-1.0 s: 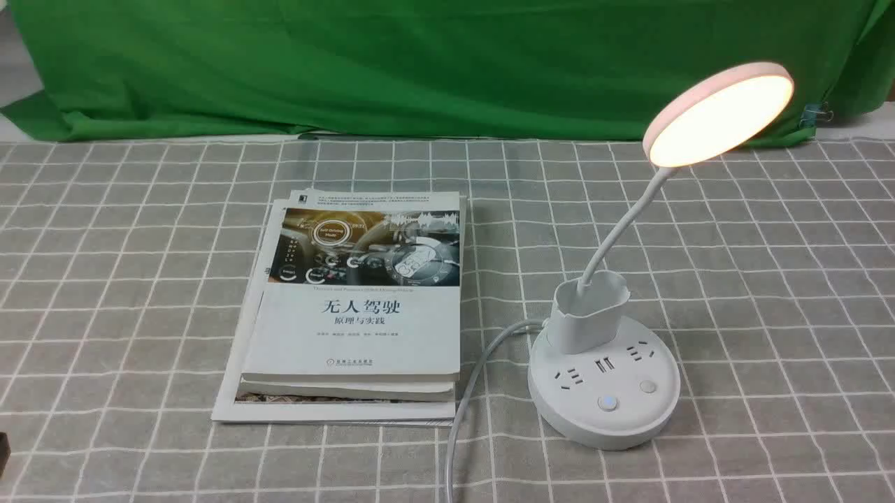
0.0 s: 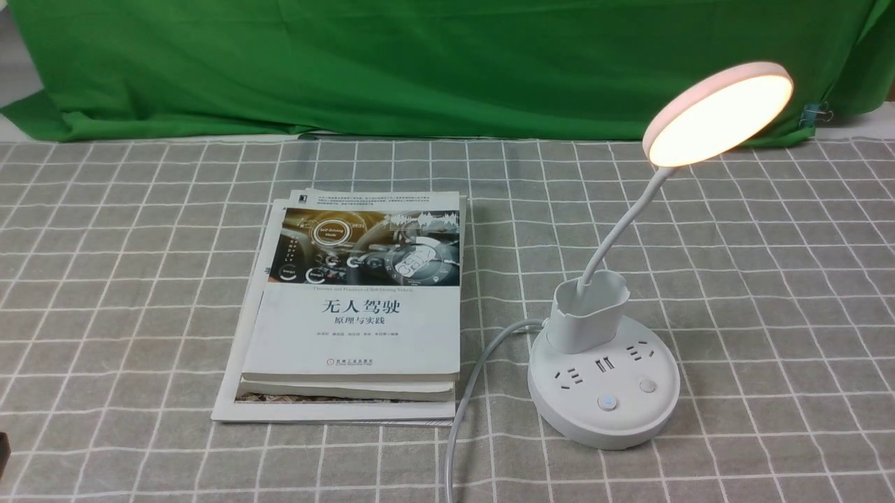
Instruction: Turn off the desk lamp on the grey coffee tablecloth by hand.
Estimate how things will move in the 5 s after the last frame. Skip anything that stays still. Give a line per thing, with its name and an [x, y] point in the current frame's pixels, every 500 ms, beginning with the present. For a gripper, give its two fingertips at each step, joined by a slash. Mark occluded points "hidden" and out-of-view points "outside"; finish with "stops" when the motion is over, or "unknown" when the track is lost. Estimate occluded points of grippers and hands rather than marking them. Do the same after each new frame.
robot's right gripper: outside outside outside [825, 385]/[833, 386] [728, 385]/[736, 384] [709, 391]/[716, 389] [664, 361]/[670, 360] [639, 381]/[645, 380] [638, 358]/[646, 356] [639, 375]/[647, 373] [680, 342]/[688, 340]

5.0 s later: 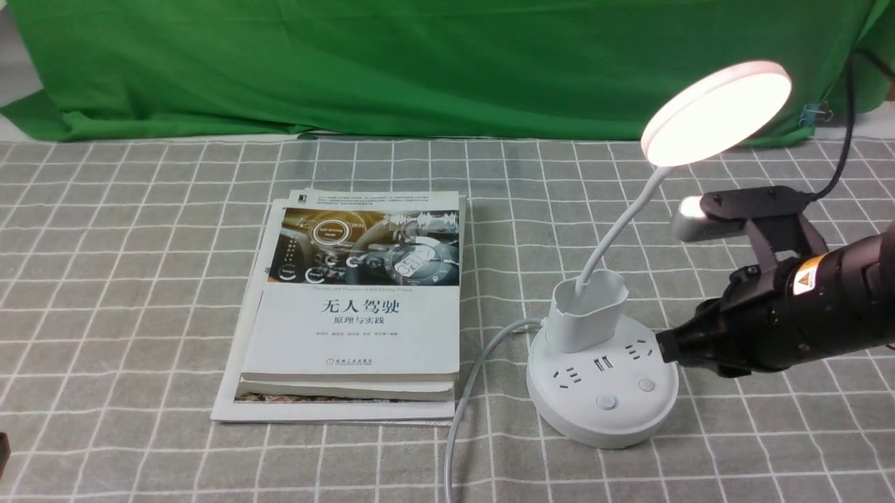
robot's right gripper: [679, 350]/[687, 348] [658, 360]/[662, 359] [660, 349]/[663, 348] [635, 377]/[638, 376] [749, 310]/[754, 309] outside outside outside outside outside outside

